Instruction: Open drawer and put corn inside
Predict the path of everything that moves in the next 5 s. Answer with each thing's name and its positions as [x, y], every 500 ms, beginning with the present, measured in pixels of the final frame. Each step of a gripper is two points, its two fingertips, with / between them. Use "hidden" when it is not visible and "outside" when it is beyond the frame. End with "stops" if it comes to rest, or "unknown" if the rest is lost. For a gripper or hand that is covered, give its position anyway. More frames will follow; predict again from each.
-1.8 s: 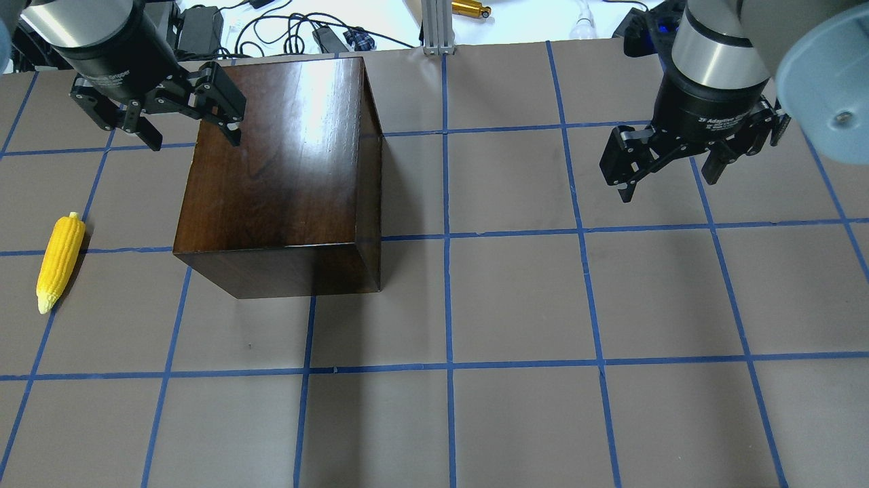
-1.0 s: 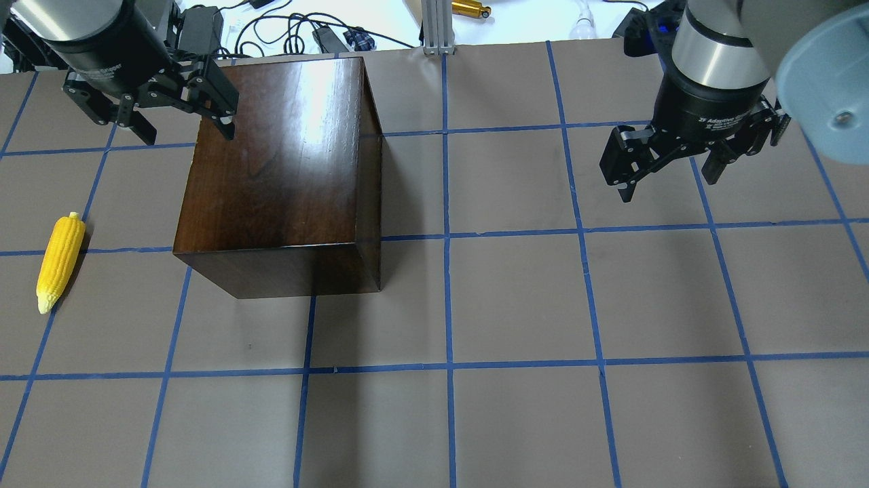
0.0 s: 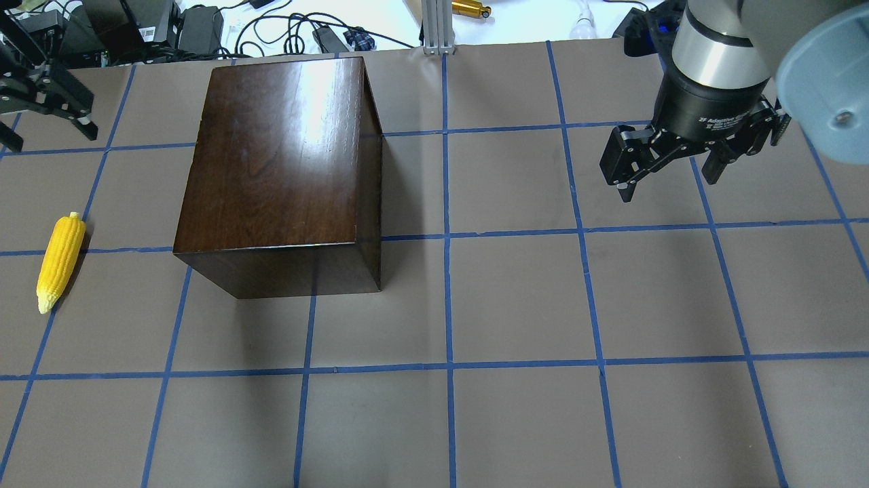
wooden drawer with pale interior: hidden hidden hidden hidden hidden hidden hidden hidden [242, 178] [234, 178] [221, 179]
robot's left gripper: [24, 147]/[93, 135] outside/[49, 159] [45, 173]/[91, 165] [101, 169]/[137, 157] [144, 169]/[179, 155] [166, 171]/[201, 158] [172, 175]/[205, 163] [175, 180]/[208, 168] [174, 182]/[206, 169] [162, 186]/[194, 172] [149, 190]/[182, 175]

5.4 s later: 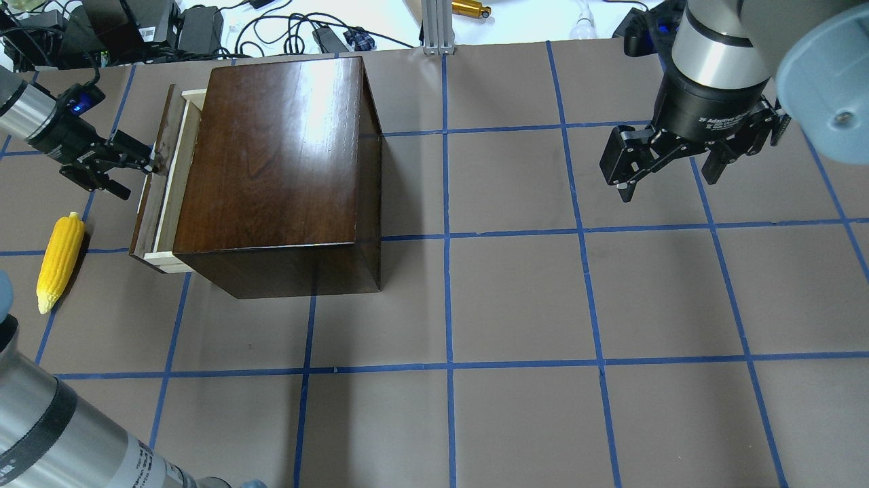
wooden drawer with pale interior: [210, 180] [196, 181] [187, 182] stops
robot's left gripper: [131, 195]/[163, 179] [112, 201]/[144, 184] [99, 205]/[131, 188] [91, 205]/[124, 187] [76, 199]/[111, 181] [19, 191]/[64, 179] outside/[36, 198] [24, 228]/[66, 225] [49, 247]/[89, 246] [54, 250]/[90, 250] [63, 254]/[80, 254]

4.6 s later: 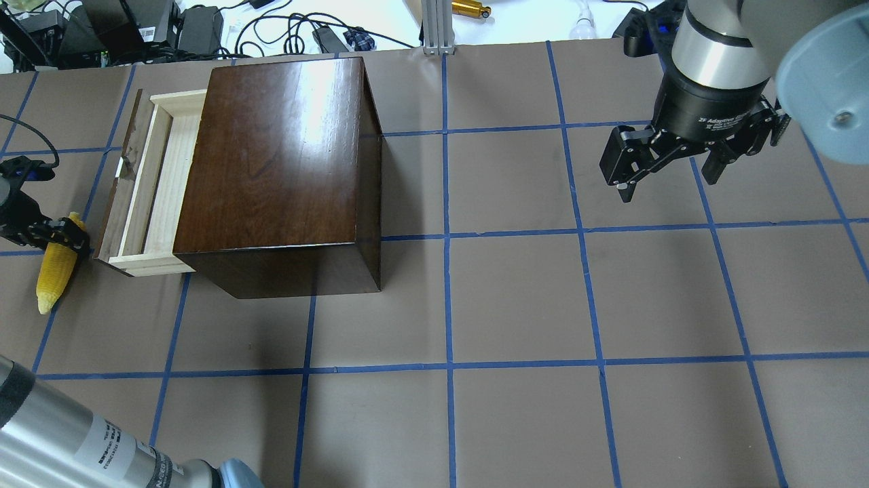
yellow corn cob: [60, 260] [45, 259] [40, 257] [21, 244] [3, 205] [27, 180] [77, 173] [126, 167] [138, 173] [166, 183] [167, 182]
robot's left gripper: [55, 251]/[88, 251] [66, 255]/[77, 255] [71, 255]/[73, 255] [54, 245]/[57, 245] [11, 221]/[13, 221] [42, 181]/[44, 181] [130, 159]/[132, 158] [156, 165]/[158, 164] [144, 165]/[172, 163] [117, 152]/[170, 149] [78, 144]/[140, 142]

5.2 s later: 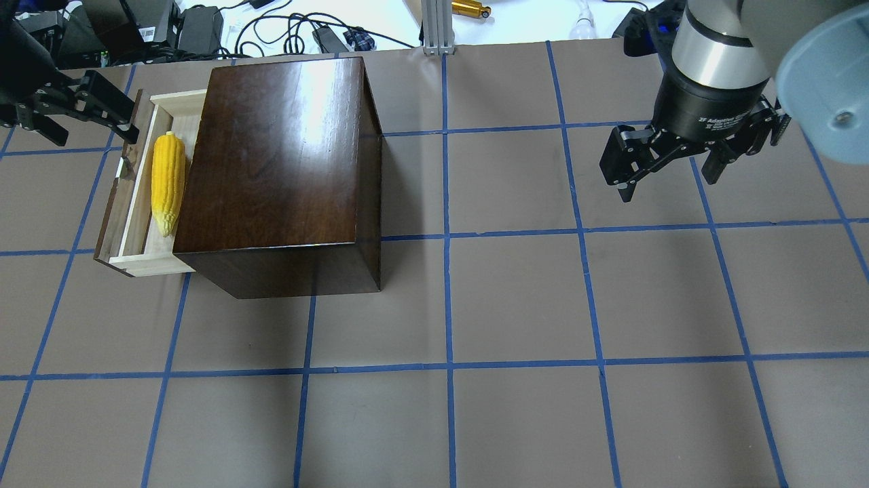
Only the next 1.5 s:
robot's left gripper: [70, 141]/[135, 138] [125, 140]/[194, 135] [194, 147]/[263, 145] [194, 148]/[264, 147]

